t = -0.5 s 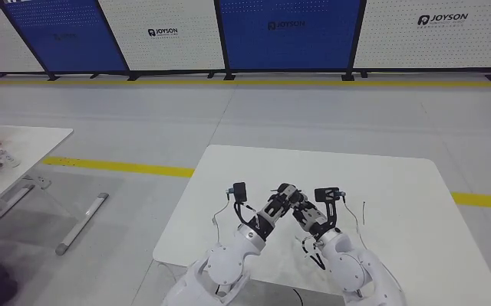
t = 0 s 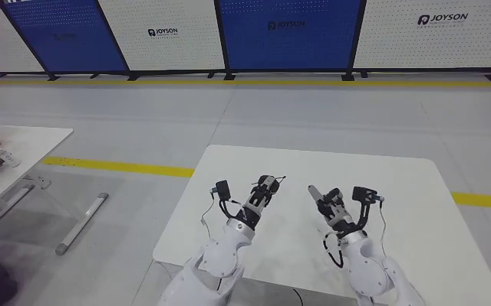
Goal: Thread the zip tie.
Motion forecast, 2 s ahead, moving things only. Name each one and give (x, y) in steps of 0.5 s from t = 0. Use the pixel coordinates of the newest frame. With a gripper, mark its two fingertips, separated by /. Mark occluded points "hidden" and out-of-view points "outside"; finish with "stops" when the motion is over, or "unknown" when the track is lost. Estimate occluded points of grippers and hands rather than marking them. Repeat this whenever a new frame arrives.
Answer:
black coiled cable: (269, 184) (256, 184) (252, 179) (246, 178) (240, 176)
black zip tie: (269, 180) (257, 178) (253, 174) (247, 172) (240, 171)
robot's left gripper: (273, 175)/(273, 175) (260, 174)/(260, 174) (255, 169)/(255, 169) (240, 166)/(240, 166) (240, 166)/(240, 166)
robot's right gripper: (308, 187)/(328, 191) (351, 183)/(360, 196) (374, 178)/(376, 195) (427, 183)/(415, 205) (427, 183)/(415, 205)

